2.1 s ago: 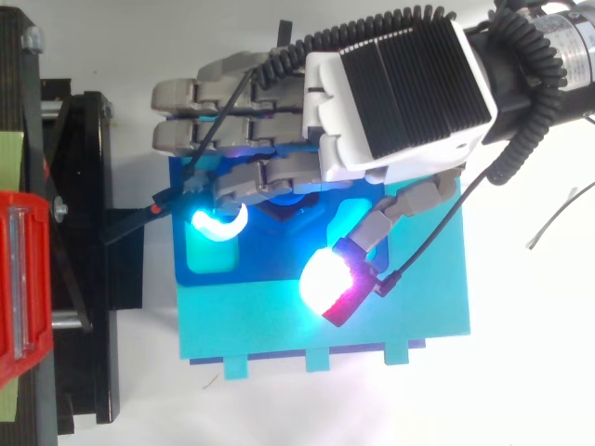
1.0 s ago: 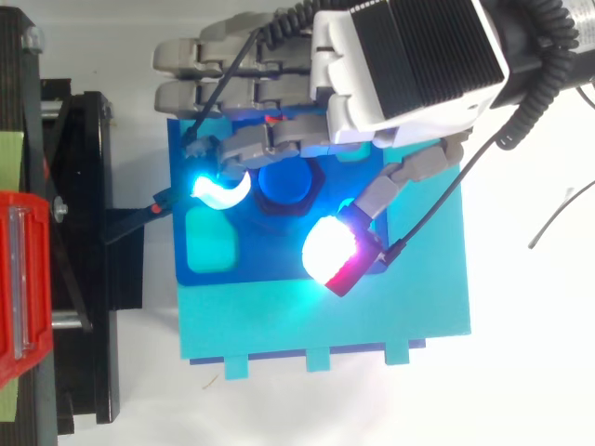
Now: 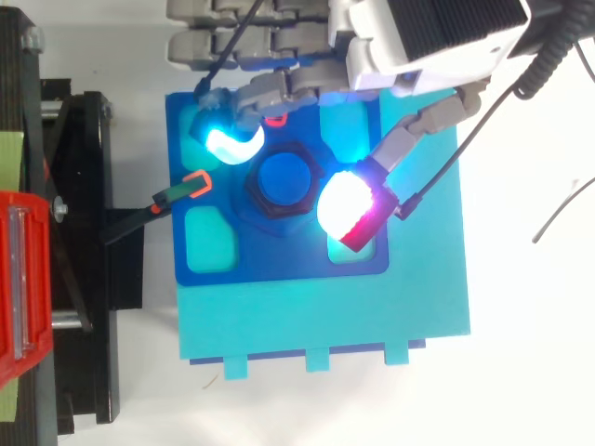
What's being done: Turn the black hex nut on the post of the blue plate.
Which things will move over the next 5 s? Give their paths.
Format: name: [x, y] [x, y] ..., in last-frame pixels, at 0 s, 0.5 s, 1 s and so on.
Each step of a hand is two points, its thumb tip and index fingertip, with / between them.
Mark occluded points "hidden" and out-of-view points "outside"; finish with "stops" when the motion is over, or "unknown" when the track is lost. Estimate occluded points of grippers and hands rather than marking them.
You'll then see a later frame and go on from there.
five-fingered robot hand: [337, 216]/[233, 151] [335, 226]/[224, 158] [328, 267]/[220, 200] [322, 308]/[216, 242] [321, 306]/[216, 240] [324, 292]/[222, 225] [329, 278]/[226, 213] [333, 266]/[229, 202] [333, 259]/[228, 196] [329, 254]/[224, 192] [325, 250]/[221, 189]

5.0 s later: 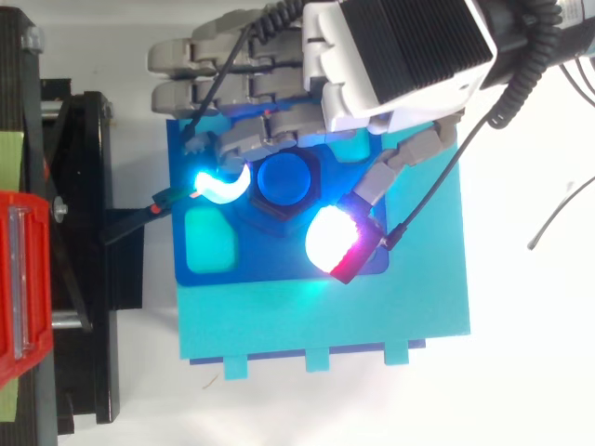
five-fingered robot hand: [325, 250]/[221, 189] [328, 250]/[217, 187] [330, 249]/[214, 185] [332, 227]/[211, 187] [355, 236]/[228, 188] outside [593, 153]/[451, 9] [593, 159]/[451, 19] [593, 168]/[451, 35] [593, 177]/[451, 51] [593, 173]/[446, 48]

